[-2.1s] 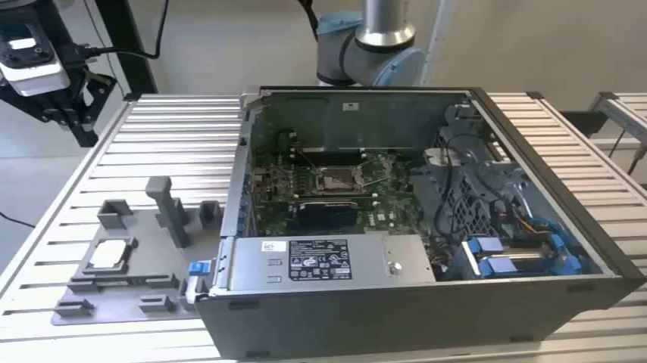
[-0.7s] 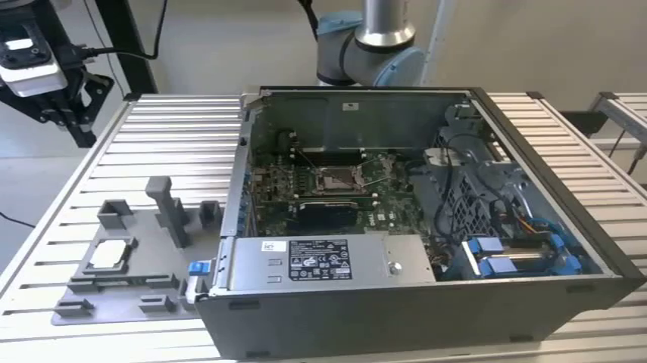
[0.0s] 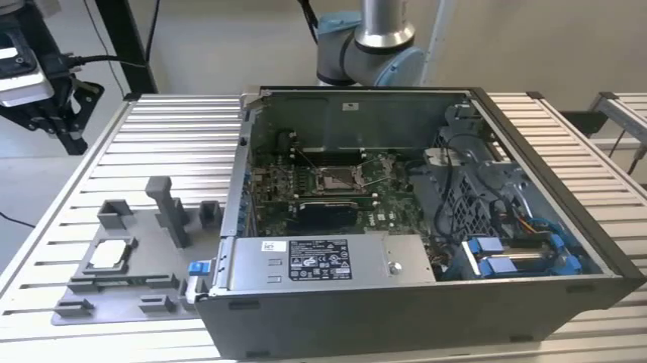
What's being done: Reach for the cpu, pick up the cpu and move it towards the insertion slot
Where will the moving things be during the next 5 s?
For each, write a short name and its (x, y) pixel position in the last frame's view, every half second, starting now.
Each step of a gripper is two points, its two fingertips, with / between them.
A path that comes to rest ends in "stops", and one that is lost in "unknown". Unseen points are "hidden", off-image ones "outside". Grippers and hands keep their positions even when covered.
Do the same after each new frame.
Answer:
gripper: (86, 150)/(86, 150) (86, 156)/(86, 156) (85, 156)/(85, 156) (115, 148)/(45, 150) (115, 148)/(45, 150) (115, 148)/(45, 150) (116, 150)/(46, 152) (117, 153)/(49, 155) (119, 156)/(51, 159) (121, 160)/(54, 162) (122, 162)/(56, 165)

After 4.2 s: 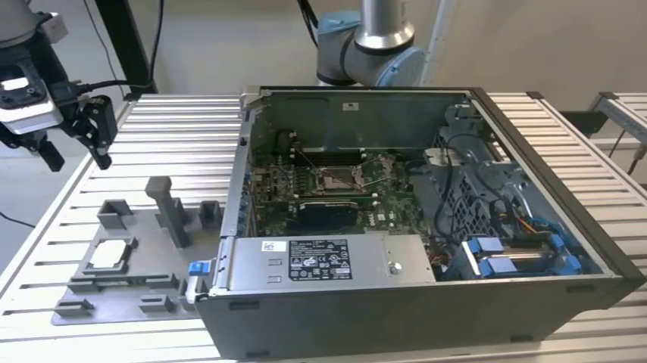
gripper: (120, 158)/(52, 160) (121, 161)/(54, 163) (123, 163)/(56, 166) (124, 165)/(57, 167) (124, 165)/(58, 168) (125, 168)/(59, 170) (126, 169)/(60, 172) (126, 171)/(61, 173) (127, 173)/(62, 175) stops

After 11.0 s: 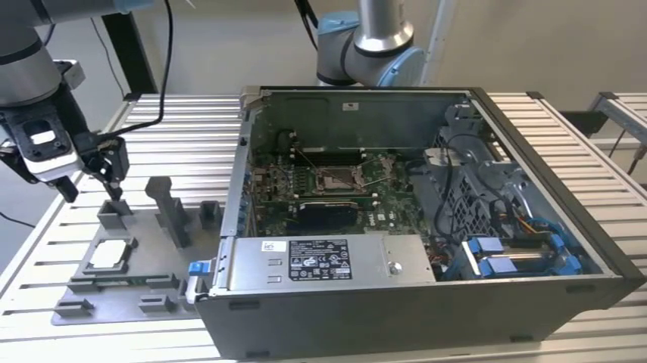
gripper: (131, 190)/(68, 193) (131, 191)/(68, 194) (131, 193)/(67, 196) (131, 195)/(67, 198) (131, 196)/(67, 199) (131, 196)/(67, 199) (131, 198)/(67, 201) (130, 202)/(67, 205) (130, 208)/(66, 211) (131, 213)/(67, 216) (132, 218)/(69, 221)

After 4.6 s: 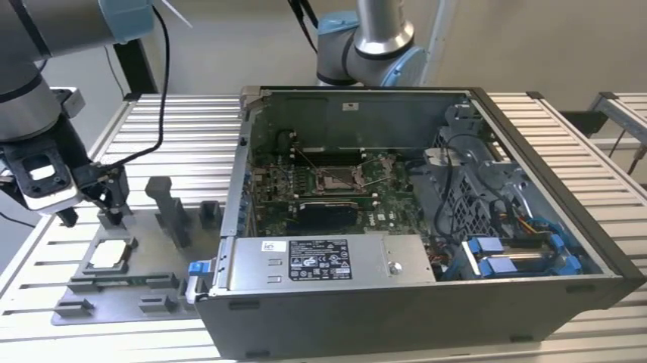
gripper: (131, 214)/(67, 217) (133, 219)/(70, 222) (135, 223)/(73, 226) (135, 226)/(74, 229) (136, 228)/(75, 232) (137, 232)/(76, 235) (137, 237)/(77, 240) (138, 240)/(78, 243) (139, 242)/(80, 246) stops

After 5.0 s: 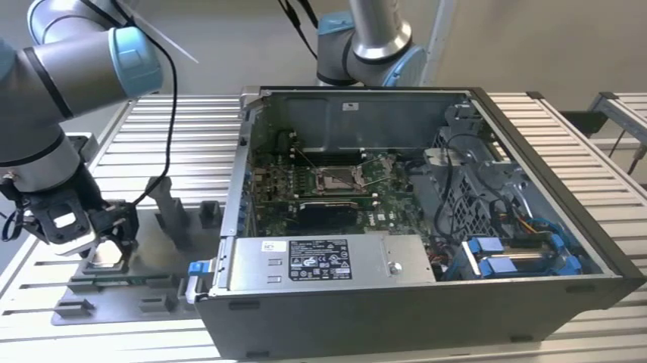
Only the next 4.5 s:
gripper: (140, 246)/(82, 249) (140, 246)/(82, 250) (140, 247)/(82, 250) (141, 247)/(83, 251) (142, 247)/(83, 250) (142, 247)/(83, 250) (116, 253)/(116, 253) stops

